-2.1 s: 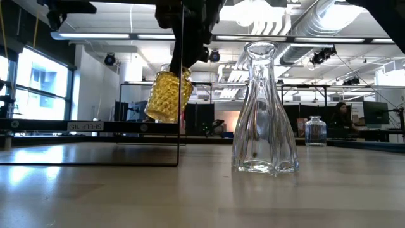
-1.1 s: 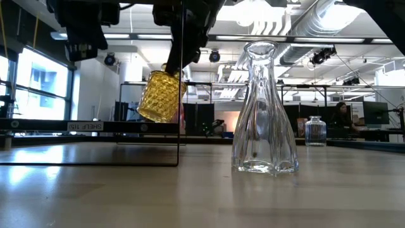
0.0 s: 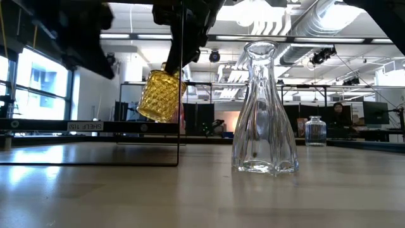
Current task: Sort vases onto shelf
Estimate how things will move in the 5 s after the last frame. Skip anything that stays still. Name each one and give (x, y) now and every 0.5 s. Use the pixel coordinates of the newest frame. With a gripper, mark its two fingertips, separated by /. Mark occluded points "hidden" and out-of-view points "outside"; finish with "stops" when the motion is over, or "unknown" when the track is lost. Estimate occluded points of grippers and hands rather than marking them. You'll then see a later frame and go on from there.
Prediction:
robot's left gripper: (112, 78)/(112, 78) (94, 67)/(94, 67) (99, 75)/(99, 75) (120, 86)/(120, 86) (147, 98)/(147, 98) (152, 105)/(152, 105) (152, 106)/(152, 106) (153, 106)/(153, 106) (154, 103)/(154, 103) stops
robot's right gripper: (168, 73)/(168, 74) (168, 73)/(168, 74) (169, 74)/(169, 75) (168, 73)/(168, 75) (167, 73)/(167, 74) (168, 74)/(169, 75) (169, 81)/(170, 84) (167, 77)/(168, 82) (170, 75)/(171, 80) (166, 59)/(168, 65) (164, 51)/(166, 56)

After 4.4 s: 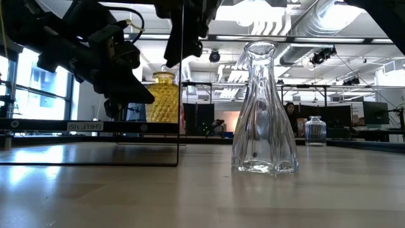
robot's left gripper: (154, 102)/(154, 102) (155, 103)/(155, 103) (153, 76)/(153, 76) (133, 49)/(133, 49) (115, 23)/(115, 23) (104, 30)/(104, 30) (98, 24)/(98, 24) stops
robot's right gripper: (167, 60)/(169, 66) (166, 56)/(168, 62) (166, 39)/(169, 44) (211, 46)/(212, 48) (234, 11)/(236, 17) outside outside outside/(259, 13) (207, 15)/(222, 25) (220, 13)/(239, 26) (239, 15)/(257, 25)

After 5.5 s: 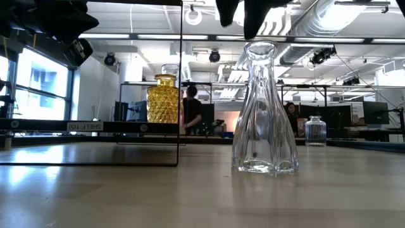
clear flared glass vase: (264, 111) (271, 111) (273, 111) (276, 111) (284, 111) (278, 105) (257, 89) (236, 81) (228, 50) (208, 31) (169, 37)
robot's right gripper: (233, 29)/(252, 40) (249, 46)/(266, 53) (251, 43)/(268, 50) (251, 35)/(268, 43) (267, 68)/(281, 72) (281, 68)/(283, 69) (261, 51)/(261, 52) (238, 67)/(238, 67) (238, 29)/(238, 29) (236, 3)/(236, 4) (185, 9)/(185, 9)

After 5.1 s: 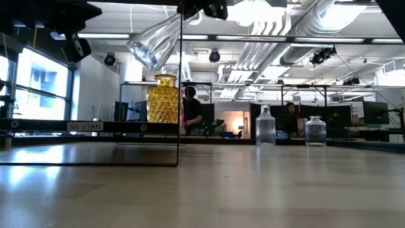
clear flared glass vase: (160, 40) (147, 48) (136, 58) (137, 77) (143, 80) (145, 81) (148, 83) (151, 83) stops
robot's left gripper: (101, 14)/(101, 13) (86, 8)/(86, 8) (96, 33)/(96, 33) (108, 79)/(108, 79) (119, 77)/(119, 77) (121, 70)/(121, 70) (128, 87)/(128, 87) (132, 92)/(132, 92) (133, 93)/(133, 93) (130, 96)/(130, 96) (127, 100)/(127, 100)
robot's right gripper: (182, 16)/(182, 16) (165, 28)/(165, 28) (159, 33)/(160, 33) (158, 47)/(159, 48) (167, 50)/(167, 50) (168, 51)/(168, 52) (168, 52)/(168, 52) (165, 49)/(166, 52) (162, 44)/(164, 49) (160, 40)/(161, 47) (156, 35)/(160, 47)

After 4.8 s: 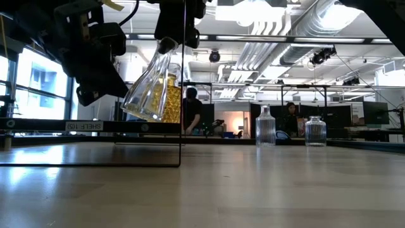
clear flared glass vase: (151, 82) (152, 83) (149, 79) (152, 81) (154, 83) (156, 84) (156, 84) (156, 84) (153, 84) (144, 85) (131, 85)
robot's left gripper: (129, 98)/(129, 98) (130, 102)/(130, 102) (127, 93)/(127, 93) (121, 91)/(121, 90) (121, 91)/(121, 91) (116, 79)/(116, 79) (105, 37)/(105, 37) (98, 13)/(98, 13) (95, 10)/(95, 9) stops
robot's right gripper: (158, 36)/(160, 48) (156, 35)/(159, 48) (160, 31)/(162, 45) (163, 35)/(165, 48) (145, 19)/(148, 34) (182, 40)/(184, 46) (192, 46)/(193, 46) (181, 48)/(181, 48) (171, 75)/(171, 75) (148, 69)/(148, 69) (131, 62)/(131, 62)

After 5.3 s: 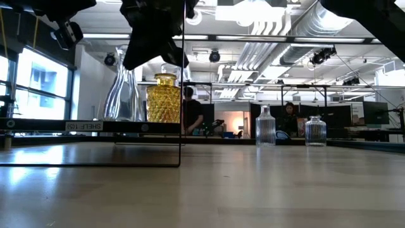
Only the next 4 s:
robot's left gripper: (95, 4)/(95, 4) (95, 4)/(95, 4) (95, 4)/(95, 4) (95, 4)/(95, 4) (95, 4)/(95, 4) (95, 4)/(95, 4) (95, 4)/(95, 4) (87, 12)/(87, 12) (77, 51)/(77, 51)
robot's right gripper: (128, 67)/(128, 67) (111, 55)/(111, 55) (111, 58)/(111, 58) (108, 54)/(108, 54) (125, 69)/(125, 69) (128, 72)/(128, 72) (124, 70)/(124, 70) (124, 70)/(124, 70) (135, 48)/(135, 48)

